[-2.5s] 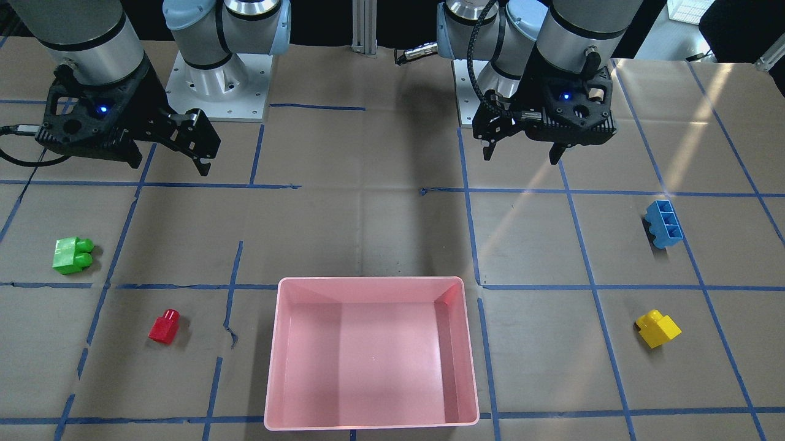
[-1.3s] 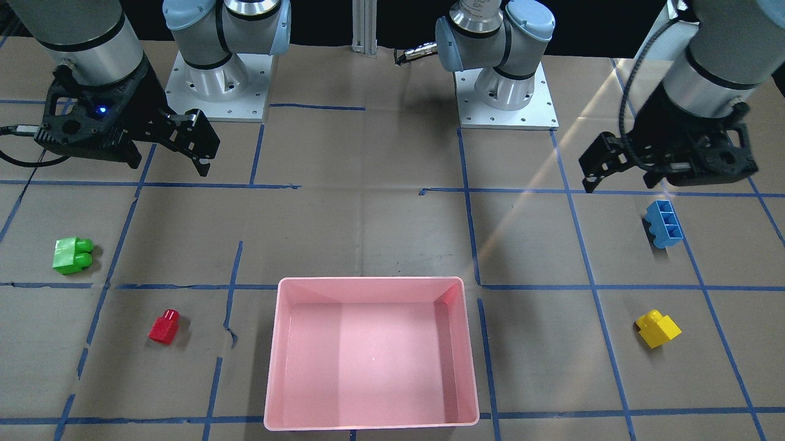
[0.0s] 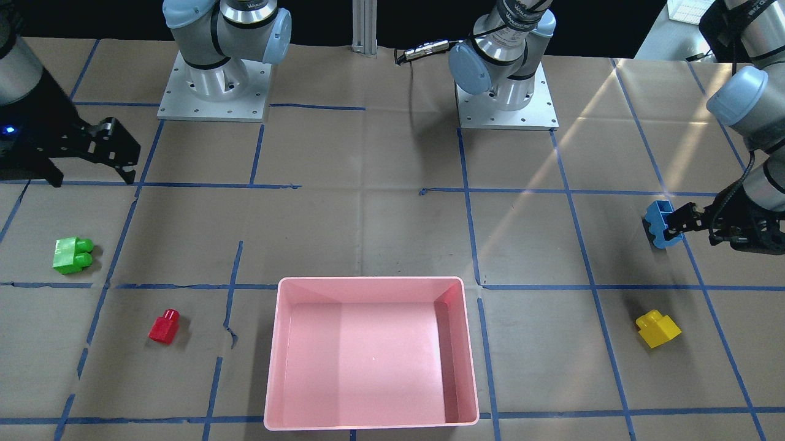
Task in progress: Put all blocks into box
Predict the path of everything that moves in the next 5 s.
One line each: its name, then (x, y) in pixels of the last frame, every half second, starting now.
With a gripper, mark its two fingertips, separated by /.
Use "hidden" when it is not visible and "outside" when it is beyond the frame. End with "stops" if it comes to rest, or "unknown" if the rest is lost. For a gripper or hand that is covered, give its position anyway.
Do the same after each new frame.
blue block: (664, 224) (664, 224) (665, 237) (667, 250) (626, 279) (499, 341) (442, 371) stops
green block: (74, 255) (74, 255) (74, 255) (74, 255) (74, 255) (74, 255) (70, 256) (57, 258) (42, 259) (26, 259) (124, 273)
robot's left gripper: (696, 234)/(656, 229) (671, 226)/(635, 220) (671, 225)/(641, 221) (674, 243)/(659, 240) (633, 287)/(615, 280) (515, 334)/(496, 326) (452, 350)/(427, 340) (530, 334)/(477, 321) (647, 312)/(598, 315) (698, 313)/(658, 325) (693, 328)/(655, 340)
robot's right gripper: (96, 182)/(29, 186) (36, 183)/outside (51, 202)/outside (71, 235)/(22, 242) (88, 242)/(43, 250) (96, 245)/(52, 252) (90, 253)/(53, 258) (84, 254)/(54, 259) (52, 256)/(17, 260) (40, 252)/outside (141, 274)/(100, 274)

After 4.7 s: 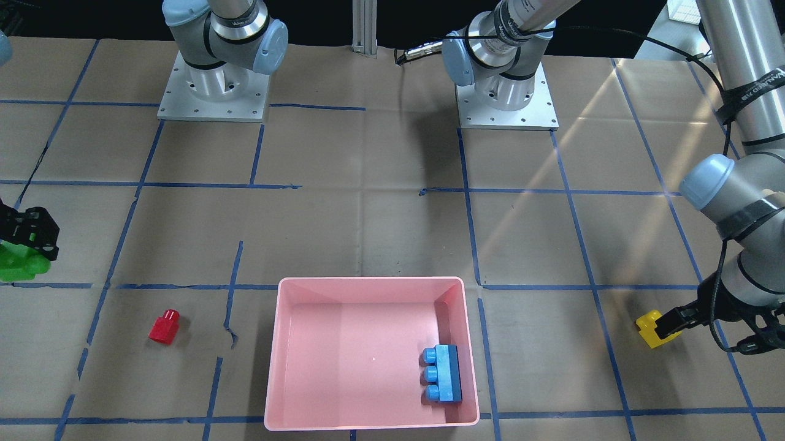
green block: (21, 260) (176, 280) (286, 299) (305, 312) (324, 325) (336, 334) stops
yellow block: (657, 328) (657, 328) (638, 328) (581, 328) (524, 327) (467, 325) (411, 321) (374, 317) stops
robot's left gripper: (699, 321)/(660, 333) (687, 327)/(649, 339) (675, 331)/(652, 337) (665, 336)/(648, 339) (581, 342)/(560, 340) (454, 323)/(434, 317) (394, 317)/(376, 309) (422, 299)/(372, 279) (461, 242)/(406, 224) (495, 210)/(437, 194) (502, 202)/(444, 188)
robot's right gripper: (57, 258)/(15, 261) (197, 282)/(157, 279) (319, 306)/(284, 299) (337, 329)/(302, 325) (312, 335)/(258, 328) (194, 335)/(134, 329) (149, 326)/(95, 320) (173, 328)/(126, 321) (174, 328)/(145, 323) (157, 336)/(139, 334) (165, 329)/(143, 327)

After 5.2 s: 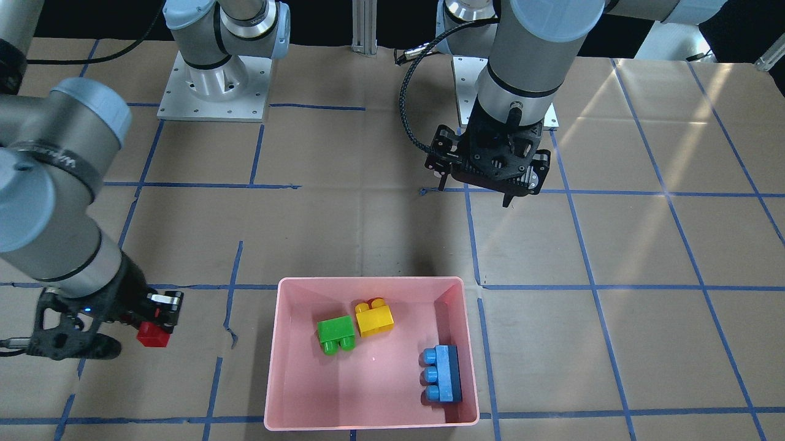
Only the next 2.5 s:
red block: (153, 330) (207, 324) (260, 319) (297, 319) (302, 327) (302, 327)
robot's right gripper: (198, 322)/(175, 321) (300, 304)/(280, 301) (320, 309)/(300, 306) (328, 296)/(274, 288) (311, 270)/(253, 264) (247, 213)/(186, 211)

